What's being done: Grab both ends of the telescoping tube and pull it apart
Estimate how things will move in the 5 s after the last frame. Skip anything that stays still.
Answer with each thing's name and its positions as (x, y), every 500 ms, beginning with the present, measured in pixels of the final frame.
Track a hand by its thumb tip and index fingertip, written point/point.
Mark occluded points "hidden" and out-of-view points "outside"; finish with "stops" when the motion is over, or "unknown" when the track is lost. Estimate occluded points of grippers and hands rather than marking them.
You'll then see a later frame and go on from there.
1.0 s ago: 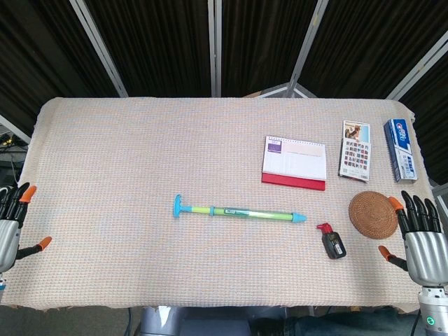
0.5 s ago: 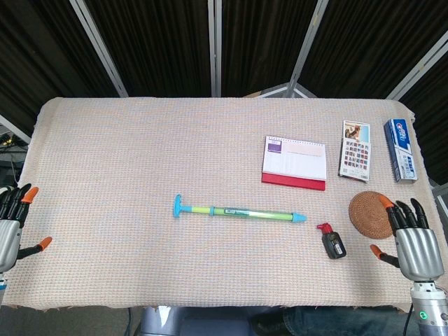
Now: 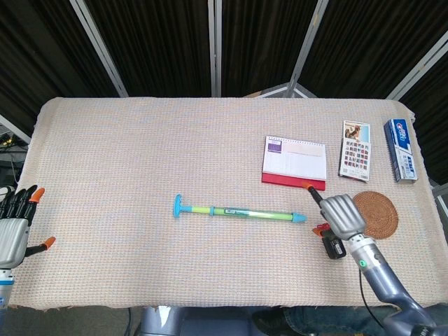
left robot hand: (54, 239)/(43, 190) (54, 239)/(43, 190) (55, 239)/(45, 190) (61, 237)/(53, 188) (87, 230)/(86, 186) (153, 226)/(164, 201) (178, 220)/(188, 202) (181, 221)/(190, 206) (180, 222)/(186, 211) (180, 221)/(184, 211) (174, 214)/(177, 205)
right robot hand: (314, 230)/(304, 184) (277, 226)/(268, 200) (276, 225)/(270, 207) (280, 224)/(275, 209) (281, 224)/(278, 212) (278, 225)/(275, 213) (277, 225)/(273, 213) (276, 225)/(272, 213) (276, 225)/(272, 213) (276, 225)/(272, 213) (282, 219)/(279, 207)

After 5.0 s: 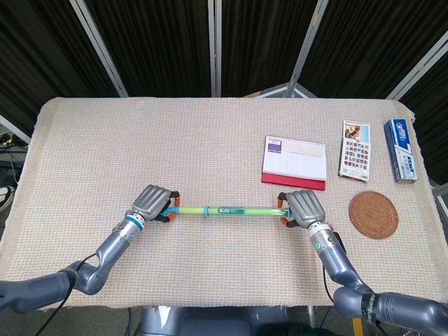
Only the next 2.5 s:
green and blue telescoping tube: (231, 211) (230, 206) (227, 202) (227, 200) (226, 199) (222, 199)
left robot hand: (174, 214)/(177, 205) (158, 209)/(160, 200) (145, 204)/(146, 196) (136, 202)/(136, 194) (129, 201)/(129, 192) (125, 202)/(127, 191)
right robot hand: (282, 219)/(279, 207) (298, 215)/(295, 202) (309, 211)/(307, 198) (317, 208)/(315, 196) (324, 207)/(322, 194) (328, 207)/(326, 190)

